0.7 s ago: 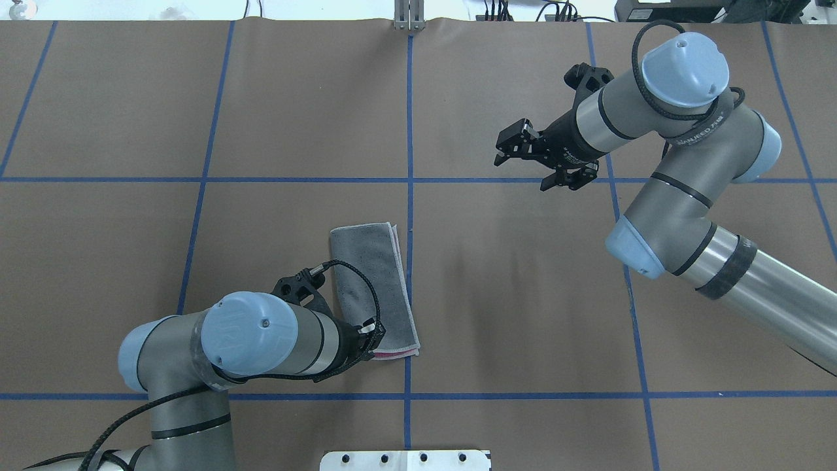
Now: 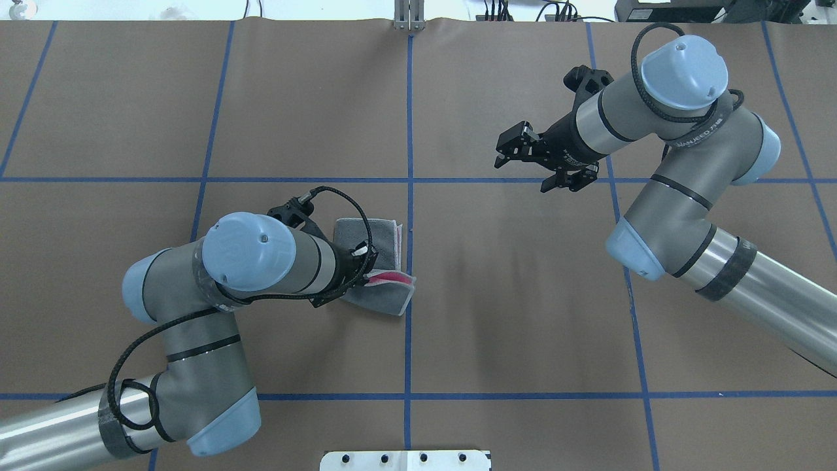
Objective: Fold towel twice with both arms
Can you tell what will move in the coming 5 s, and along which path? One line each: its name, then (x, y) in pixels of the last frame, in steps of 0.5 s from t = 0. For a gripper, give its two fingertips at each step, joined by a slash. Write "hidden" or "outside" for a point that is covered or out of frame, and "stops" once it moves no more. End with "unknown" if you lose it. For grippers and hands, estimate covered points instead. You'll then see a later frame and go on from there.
grey towel with pink edge: (373, 267) (371, 262) (369, 256) (367, 251) (366, 244) (366, 242) (368, 237) (366, 231) stops
robot's left gripper: (364, 282)/(364, 281) (362, 248)/(363, 247) (364, 240)/(364, 239) (365, 235)/(366, 234) (362, 224)/(363, 223) (366, 221)/(366, 220) (371, 206)/(371, 205) (361, 199)/(361, 198) (356, 198)/(356, 197) (339, 204)/(360, 173) (345, 210)/(371, 170)
robot's right gripper: (499, 165)/(541, 187) (497, 167)/(540, 189) (495, 172)/(538, 193) (495, 175)/(537, 196) (493, 178)/(535, 199) stops

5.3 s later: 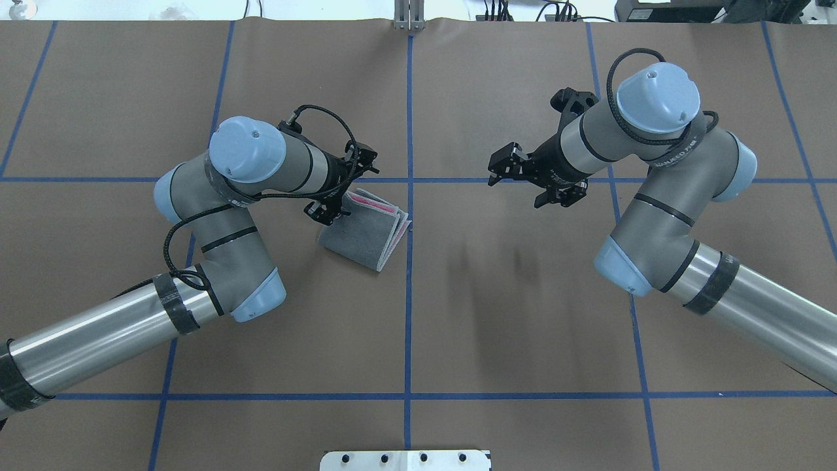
robot's left gripper: (348, 211)/(374, 173) (341, 212)/(368, 176) (341, 197)/(368, 159) (302, 144)/(331, 104) (159, 106)/(199, 83) outside/(49, 122) outside outside outside outside outside
robot's right gripper: (493, 183)/(535, 203) (493, 182)/(535, 202) (497, 175)/(539, 195) (533, 143)/(577, 161) (619, 119)/(669, 122) (726, 119)/(780, 114) outside outside outside outside outside

